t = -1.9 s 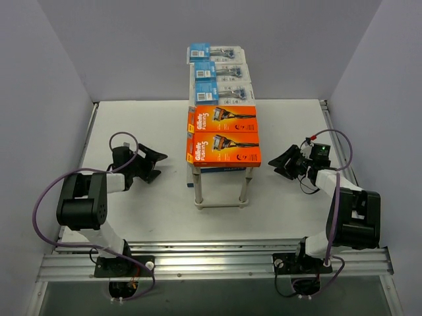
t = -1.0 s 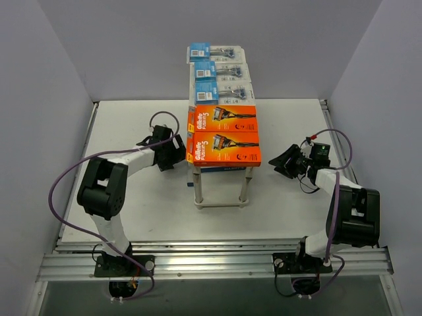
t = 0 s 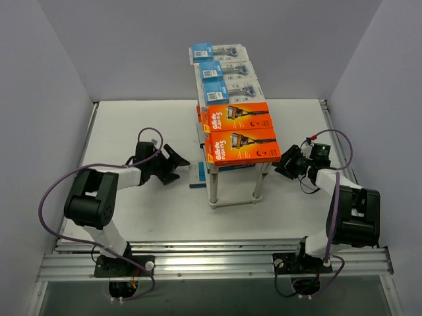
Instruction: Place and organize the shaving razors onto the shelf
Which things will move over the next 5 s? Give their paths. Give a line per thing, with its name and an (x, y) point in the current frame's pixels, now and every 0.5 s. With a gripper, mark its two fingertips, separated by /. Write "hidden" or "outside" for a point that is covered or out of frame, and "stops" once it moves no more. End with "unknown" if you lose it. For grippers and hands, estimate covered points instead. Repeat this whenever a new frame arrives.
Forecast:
white tiered shelf: (234, 120) (234, 120) (234, 120) (234, 120) (234, 120) (232, 121) (230, 121) (229, 121) (229, 121) (225, 120) (237, 119)
blue Harry's razor box: (214, 173) (219, 172) (224, 172) (228, 171) (228, 171) (228, 171) hidden hidden (257, 174) (292, 154) (288, 156)
orange Gillette razor box: (243, 147) (243, 147) (243, 147) (243, 147) (242, 147) (238, 148) (234, 149) (233, 149) (234, 149) (210, 151) (221, 150)
orange Gillette razor box: (237, 118) (237, 118) (237, 118) (237, 118) (237, 118) (234, 118) (231, 119) (231, 119) (230, 119) (210, 120) (220, 120)
light blue razor blister pack: (218, 53) (218, 53) (218, 53) (218, 53) (218, 53) (218, 53) (218, 53) (218, 53) (216, 54) (199, 55) (204, 55)
light blue razor blister pack: (225, 71) (225, 71) (225, 71) (225, 71) (225, 71) (224, 71) (223, 72) (223, 72) (222, 72) (213, 71) (238, 70)
light blue razor blister pack: (231, 92) (231, 92) (231, 92) (231, 92) (230, 92) (229, 93) (228, 93) (228, 93) (226, 93) (218, 93) (242, 92)
robot's left gripper: (179, 177)/(189, 164) (187, 174)/(194, 161) (202, 169)/(205, 159) (200, 173)/(202, 162) (190, 176)/(193, 165) (185, 172)/(193, 163) (175, 176)/(184, 166) (151, 163)/(161, 153) (152, 166)/(162, 156) (150, 167)/(160, 157) (157, 162)/(166, 153)
robot's right gripper: (271, 163)/(274, 168) (271, 164)/(274, 168) (271, 165)/(274, 169) (270, 165)/(273, 169) (256, 170)/(260, 174) (251, 171)/(257, 175) (250, 173)/(253, 175) (252, 174)/(252, 174) (272, 179)/(272, 179) (289, 142)/(289, 142) (288, 151)/(288, 151)

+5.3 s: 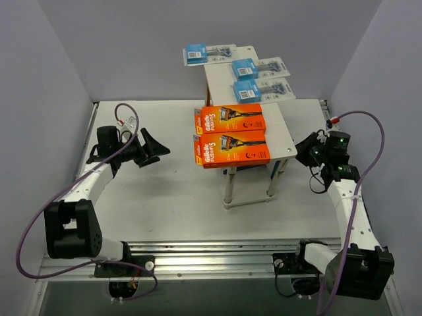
white tiered shelf: (247, 119) (247, 119) (247, 119) (243, 121) (239, 122) stops
blue Harry's razor box: (280, 160) (283, 150) (283, 155) (274, 162) (264, 168) (261, 169) (270, 167) (278, 171) (276, 173) (275, 175) (274, 176)
blue Harry's razor box: (245, 157) (245, 157) (245, 157) (243, 157) (238, 157) stops
orange Gillette razor box: (232, 149) (232, 149) (232, 149) (227, 150) (216, 150) (209, 150) stops
orange Gillette razor box: (230, 119) (230, 119) (230, 119) (226, 120) (218, 121) (214, 121) stops
light blue razor blister pack: (263, 91) (263, 91) (263, 91) (261, 92) (257, 94) stops
robot's right gripper: (287, 149)/(287, 149) (292, 139)/(292, 139) (290, 145)/(290, 145) (279, 150)/(279, 150) (269, 152)/(269, 152) (261, 153)/(261, 153) (276, 159)/(276, 159) (294, 166)/(294, 166) (299, 173)/(299, 173) (297, 178)/(297, 179) (296, 177)/(301, 183)

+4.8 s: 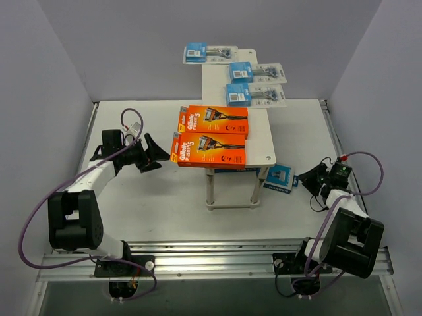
blue Harry's razor box: (274, 176) (274, 176) (272, 176) (272, 172) (277, 170) (282, 168) (286, 168) (286, 178) stops
robot's left gripper: (161, 165)/(171, 157) (162, 165)/(172, 157) (162, 166)/(172, 158) (162, 167)/(172, 158) (162, 167)/(172, 158) (162, 167)/(172, 158) (166, 168)/(176, 160) (166, 168)/(176, 160) (167, 168)/(176, 160) (170, 168)/(179, 160) (170, 167)/(179, 159)
robot's right gripper: (299, 177)/(302, 181) (293, 174)/(300, 184) (286, 175)/(290, 180) (287, 176)/(288, 176) (295, 167)/(296, 168) (299, 168)/(300, 169) (304, 161)/(305, 162) (311, 152)/(311, 152) (304, 177)/(307, 181) (302, 186)/(310, 199) (305, 192)/(308, 198)

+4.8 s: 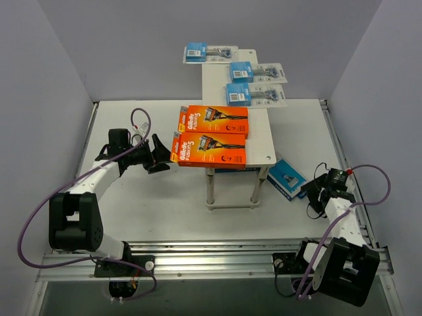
blue Harry's razor box: (286, 178) (286, 178) (285, 177) (283, 174) (281, 172) (280, 170) (286, 161) (298, 159) (290, 148) (277, 132) (277, 133)
robot's right gripper: (303, 191)/(308, 201) (303, 194)/(306, 199) (301, 191)/(304, 195) (301, 186)/(302, 190) (299, 184)/(300, 188) (300, 180)/(300, 180) (303, 170)/(303, 170) (310, 144)/(310, 144) (306, 135)/(306, 135) (290, 125)/(290, 125) (286, 124)/(286, 124)

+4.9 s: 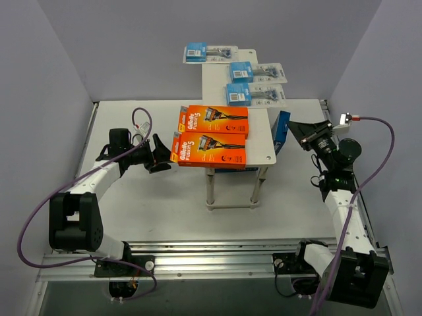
white tiered shelf: (236, 122) (236, 122) (236, 122) (236, 122) (235, 123) (228, 123) (225, 124) stops
blue Harry's razor box: (279, 134) (266, 132) (260, 132) (259, 132) (262, 136) (267, 144) (265, 153) (261, 158) (257, 161) (252, 163) (249, 161)
blue Harry's razor box: (235, 158) (235, 158) (235, 158) (235, 158) (233, 158) (220, 159) (198, 159) (180, 162) (177, 162) stops
orange Gillette razor box: (209, 150) (209, 150) (209, 150) (209, 150) (207, 150) (197, 150) (192, 149) stops
orange Gillette razor box: (214, 121) (214, 121) (214, 121) (214, 121) (212, 121) (205, 121) (201, 121) stops
robot's left gripper: (171, 167)/(180, 159) (171, 167)/(180, 159) (172, 167)/(180, 159) (172, 167)/(180, 160) (172, 169)/(181, 162) (173, 170)/(182, 162) (175, 172)/(184, 164) (173, 163)/(183, 153) (164, 151)/(174, 140) (173, 141)/(183, 129) (183, 145)/(194, 135)
robot's right gripper: (287, 123)/(287, 123) (276, 125)/(276, 125) (269, 125)/(269, 125) (269, 125)/(269, 125) (275, 129)/(275, 129) (292, 134)/(292, 134) (286, 152)/(286, 152) (285, 154)/(285, 154) (282, 161)/(282, 161) (279, 162)/(279, 162) (278, 159)/(278, 159)

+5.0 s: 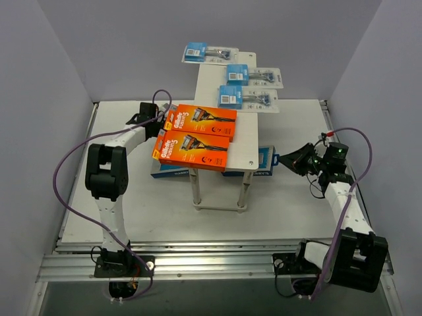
blue Harry's razor box: (249, 161) (240, 162) (239, 161) (234, 159) stops
robot's left gripper: (183, 145)/(195, 135) (186, 146)/(198, 136) (191, 145)/(202, 137) (194, 145)/(205, 137) (195, 146)/(206, 137) (191, 144)/(201, 135) (174, 139)/(184, 130) (147, 161)/(155, 146) (152, 178)/(154, 160) (170, 187)/(173, 169) (175, 189)/(177, 171)
robot's right gripper: (278, 158)/(278, 158) (269, 161)/(269, 161) (268, 160)/(268, 160) (262, 156)/(262, 156) (260, 156)/(260, 156) (265, 146)/(270, 152) (273, 145)/(280, 150) (274, 154)/(281, 161) (272, 156)/(280, 162) stops

